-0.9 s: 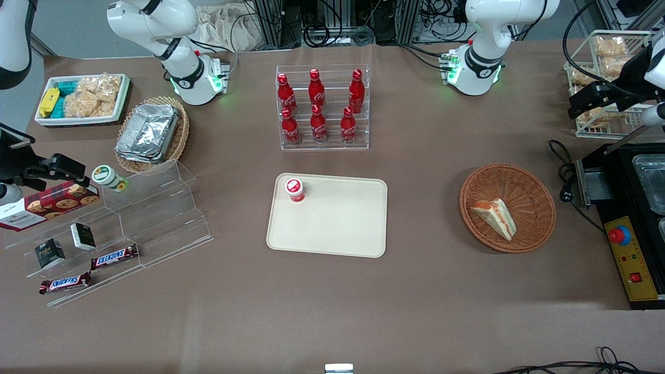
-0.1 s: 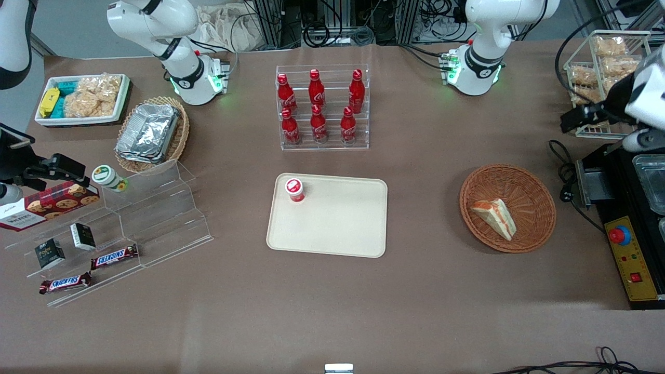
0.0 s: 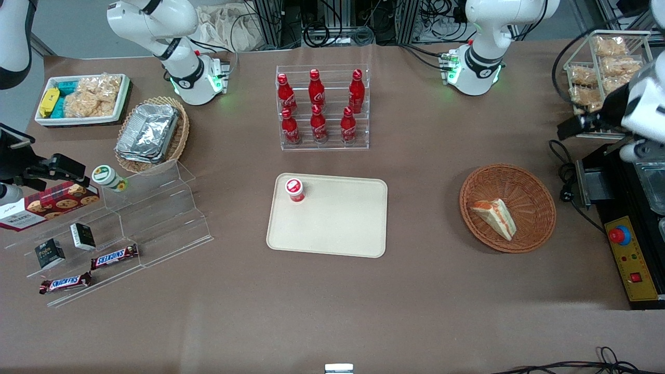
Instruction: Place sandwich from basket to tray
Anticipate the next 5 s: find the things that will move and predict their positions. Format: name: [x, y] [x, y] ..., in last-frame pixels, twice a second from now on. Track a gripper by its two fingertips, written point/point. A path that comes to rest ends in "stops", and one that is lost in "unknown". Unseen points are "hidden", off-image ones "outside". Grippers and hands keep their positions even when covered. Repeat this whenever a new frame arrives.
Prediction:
wrapped triangular sandwich: [496, 217] [496, 217] [496, 217] [496, 217] [496, 218] [502, 215] [514, 195] [486, 152] [410, 136] hidden hidden
gripper: [562, 144]/[603, 133] [529, 198]/[559, 179] [502, 223]/[525, 204] [491, 223]/[512, 205] [490, 221]/[506, 207] [501, 222]/[508, 215] [514, 192]/[524, 185] [482, 139]/[496, 134] [392, 131]/[405, 128] [361, 196]/[371, 193] [360, 214]/[369, 213]

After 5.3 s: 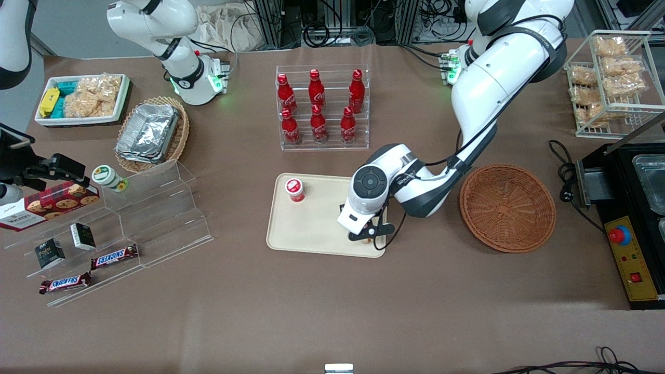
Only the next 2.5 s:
gripper: [357, 216]/[370, 213] [361, 232]/[389, 217] [427, 226]/[453, 200] [471, 225]/[498, 199] [524, 208]/[559, 189] [579, 171]/[619, 161]

